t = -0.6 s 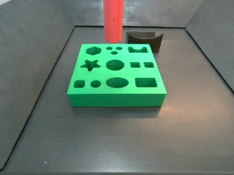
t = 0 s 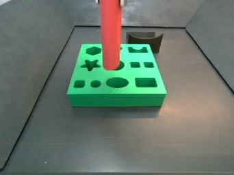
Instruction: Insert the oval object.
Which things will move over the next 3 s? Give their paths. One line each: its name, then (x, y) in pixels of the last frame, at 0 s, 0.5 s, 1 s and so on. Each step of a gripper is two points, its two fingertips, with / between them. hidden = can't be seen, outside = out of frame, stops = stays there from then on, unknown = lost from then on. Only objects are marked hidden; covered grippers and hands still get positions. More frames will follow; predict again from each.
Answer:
red oval peg: (111, 29) (108, 40) (106, 48) (110, 48) (116, 51) (123, 57) (121, 64)
robot gripper: (122, 7)/(98, 4) (118, 24)/(101, 19) (114, 37)/(104, 29) (113, 37)/(109, 29) (118, 43)/(117, 34) (125, 52)/(125, 43) (121, 62)/(121, 53)

